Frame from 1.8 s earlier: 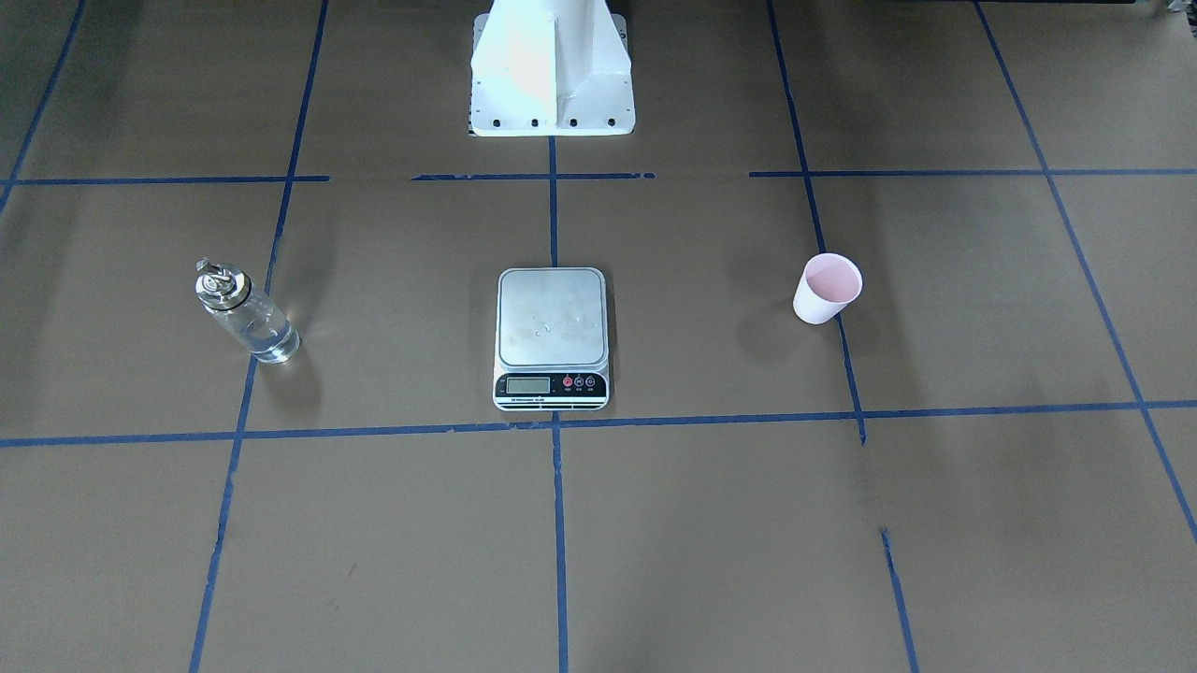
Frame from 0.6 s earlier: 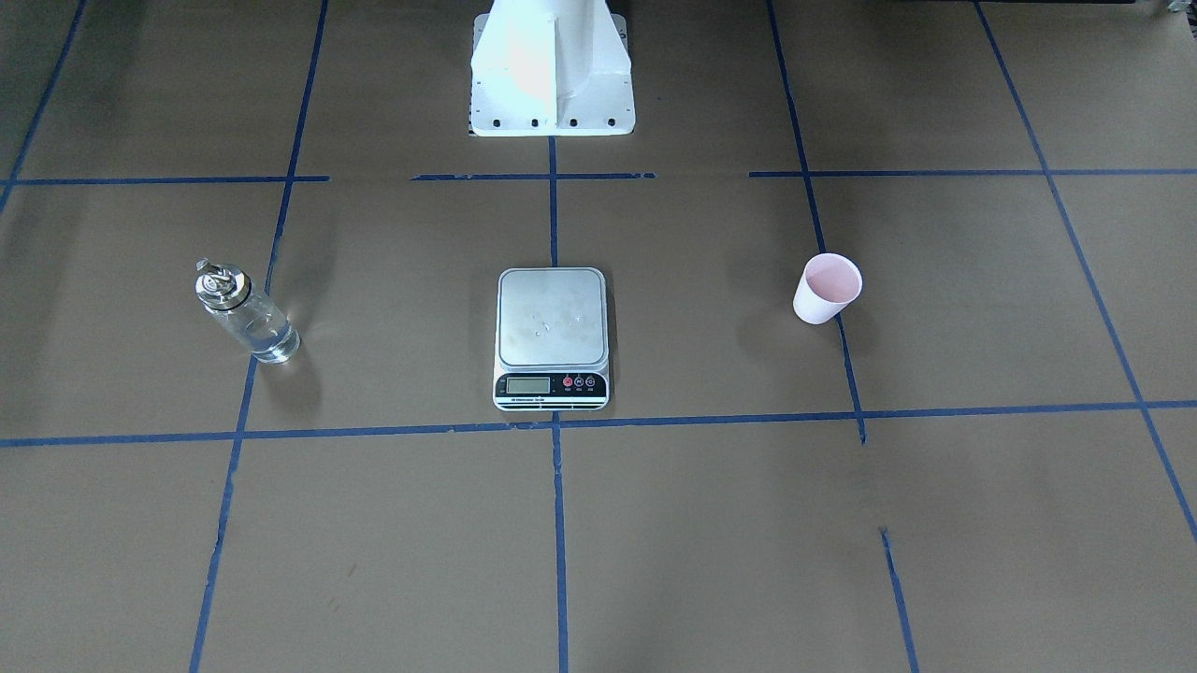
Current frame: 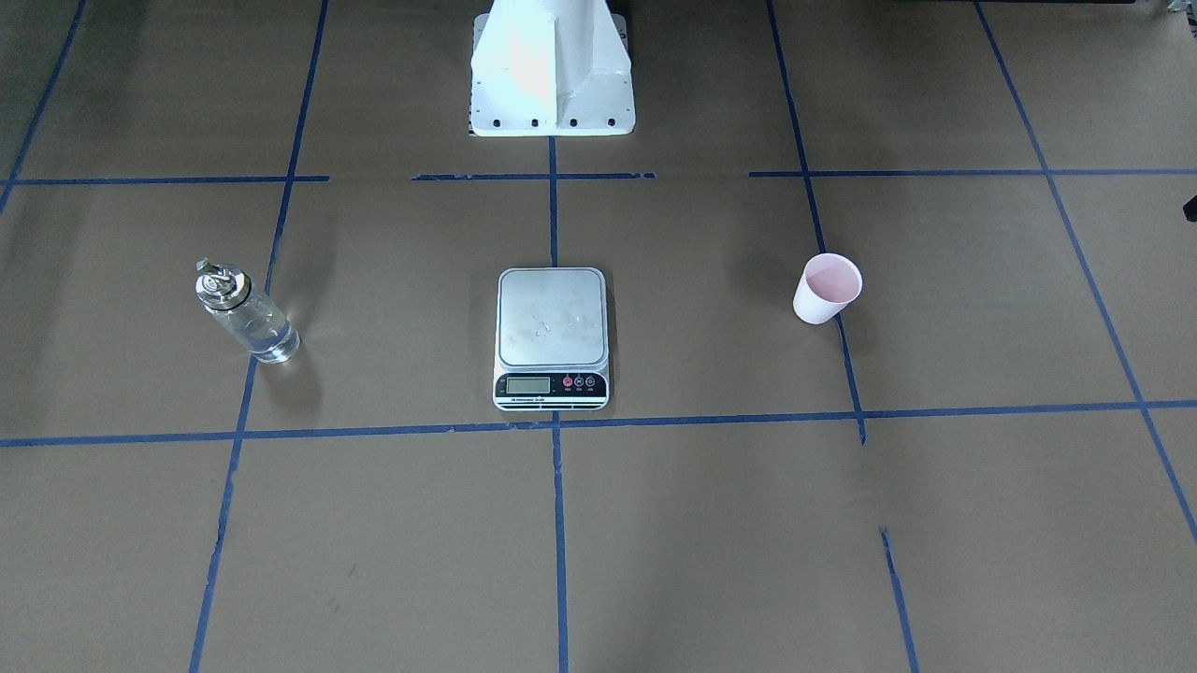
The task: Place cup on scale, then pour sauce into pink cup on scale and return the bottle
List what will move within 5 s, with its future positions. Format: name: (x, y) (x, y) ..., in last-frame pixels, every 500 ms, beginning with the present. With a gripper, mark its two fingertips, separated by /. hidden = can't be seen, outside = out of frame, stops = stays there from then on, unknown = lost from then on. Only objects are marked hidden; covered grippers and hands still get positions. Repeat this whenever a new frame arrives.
robot's left gripper: outside/(1192, 219) (1123, 231)/(1041, 213) (986, 226)/(918, 224) (921, 253)/(859, 255) (897, 269)/(837, 273) (894, 273)/(835, 278) (884, 275)/(825, 279) (883, 279)/(824, 284) (881, 282)/(826, 286) (863, 287)/(832, 289) (854, 289)/(838, 290)

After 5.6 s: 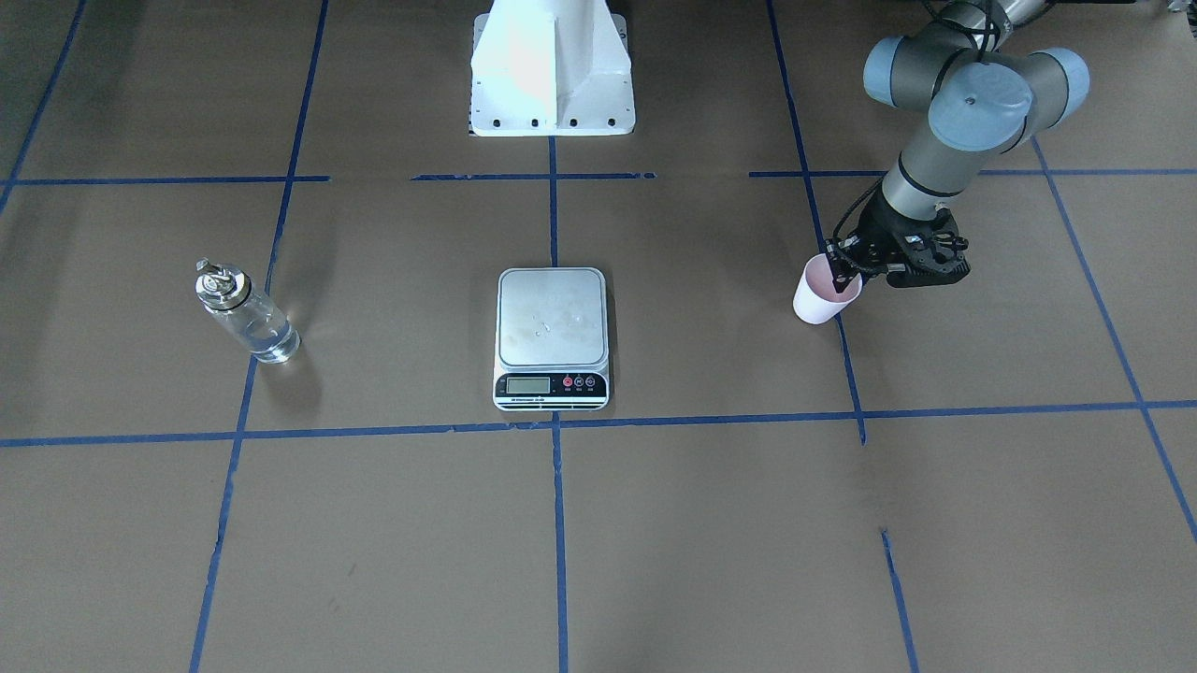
pink cup: (825, 288) (821, 285) (799, 249) (722, 252) (627, 270) (545, 294) (549, 301) (551, 300) (551, 295) (550, 289) (550, 285)
robot's left gripper: (851, 288)/(835, 289) (844, 286)/(837, 287) (827, 253)/(825, 253) (756, 217)/(754, 217) (649, 240)/(647, 241) (567, 284)/(564, 285) (562, 299)/(560, 300) (576, 287)/(574, 288) (569, 278)/(567, 280) stops

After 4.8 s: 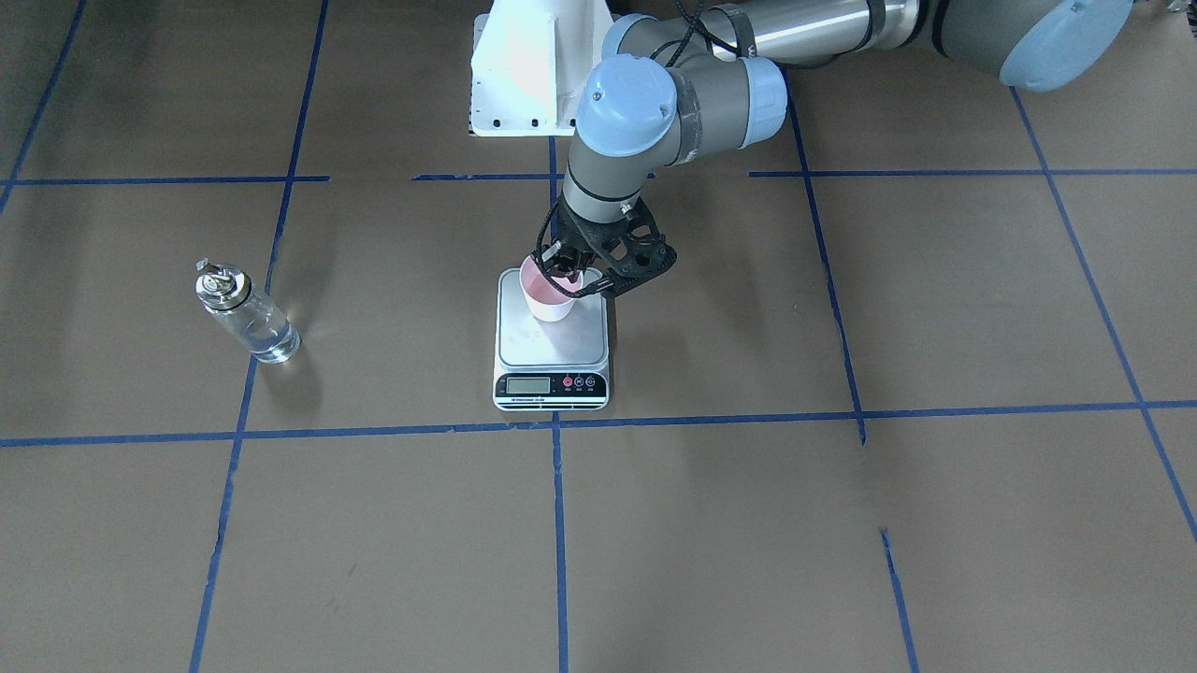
robot's left gripper: (570, 279)/(568, 280) (583, 272)/(556, 285) (602, 241)/(541, 266) (675, 190)/(604, 202) (856, 220)/(770, 208) (1137, 270)/(1028, 249) outside outside outside outside outside
robot's right gripper: outside outside outside outside outside outside outside (129, 182)/(48, 187) (160, 170)/(73, 184) (199, 180)/(113, 194) (250, 189)/(170, 199)

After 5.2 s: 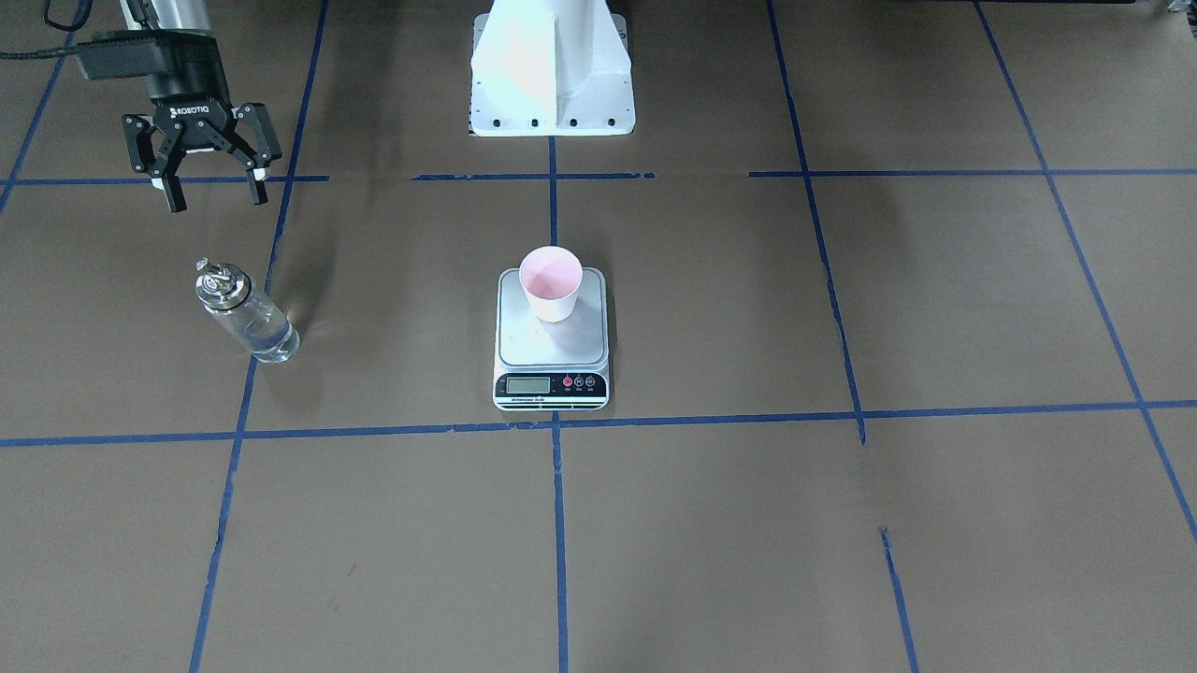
robot's right gripper: (261, 205)/(185, 213) (282, 228)/(211, 238) (282, 244)/(208, 251) (274, 259)/(200, 263) (300, 272)/(228, 276) (289, 280)/(214, 282) (281, 289)/(208, 291) (287, 298)/(215, 301) (289, 304)/(217, 307) (296, 319)/(223, 320) (285, 333)/(210, 333)

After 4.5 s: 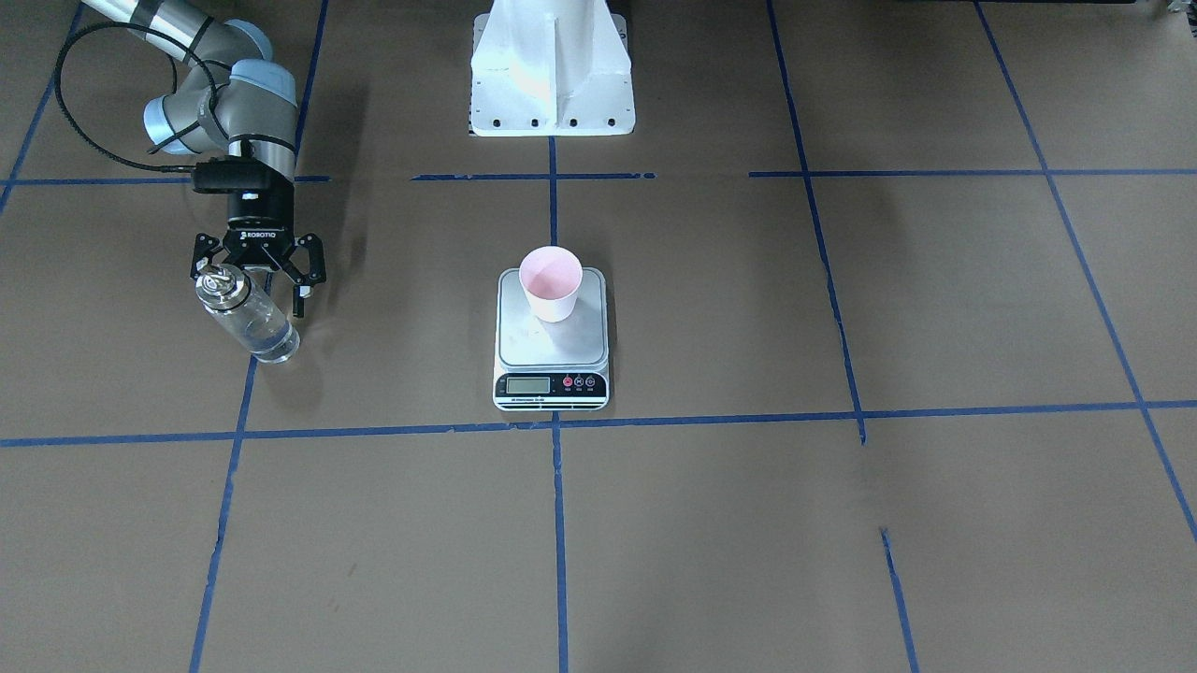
clear glass bottle with metal spout: (249, 314) (249, 314) (249, 314) (249, 314) (252, 312) (258, 303) (255, 284) (265, 270) (286, 261) (307, 259) (330, 272)
robot's right gripper: (296, 319)/(223, 320) (285, 333)/(210, 333) (284, 339)/(209, 339) (290, 343)/(215, 343) (283, 349)/(229, 349) (292, 338)/(238, 342) (293, 320)/(234, 326) (302, 295)/(237, 298) (326, 286)/(261, 282) (335, 302)/(276, 285) (348, 319)/(300, 297)

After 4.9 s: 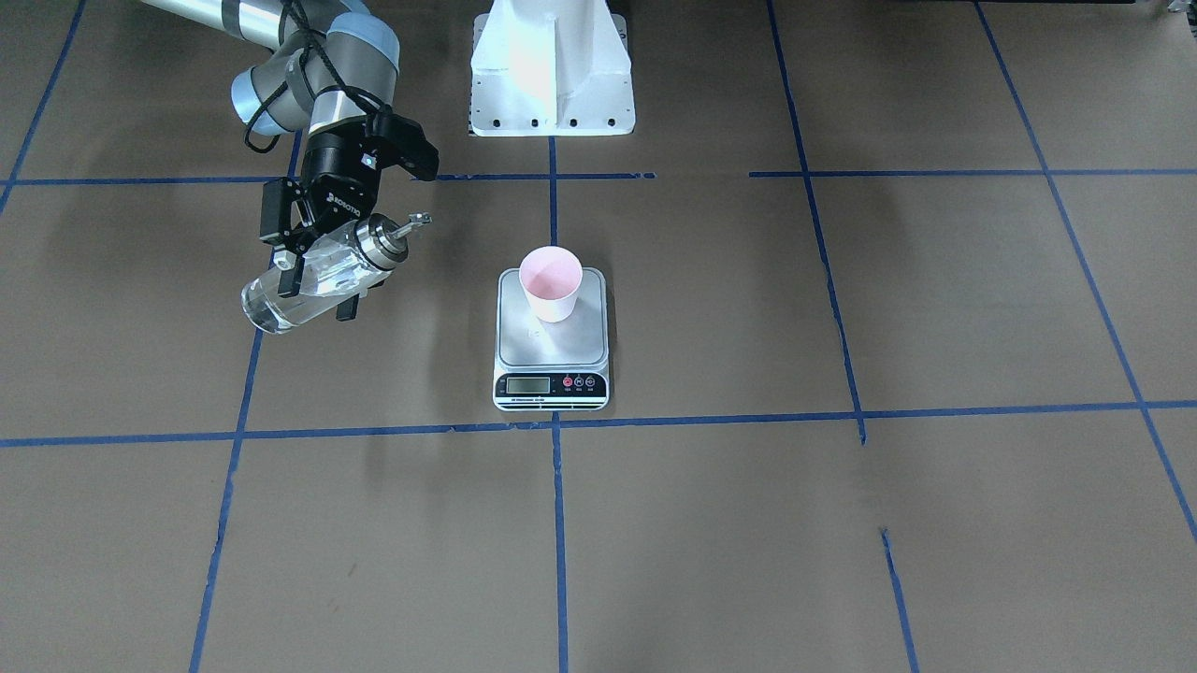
clear glass bottle with metal spout: (327, 273) (346, 268) (364, 262) (380, 259) (384, 265) (401, 265) (417, 264) stops
robot's right gripper: (346, 317)/(296, 296) (350, 312)/(314, 285) (368, 299)/(340, 268) (387, 300)/(363, 270) (385, 306)/(366, 276) (393, 308)/(379, 278) (419, 307)/(410, 276) (419, 301)/(413, 268) (414, 300)/(408, 268) stops

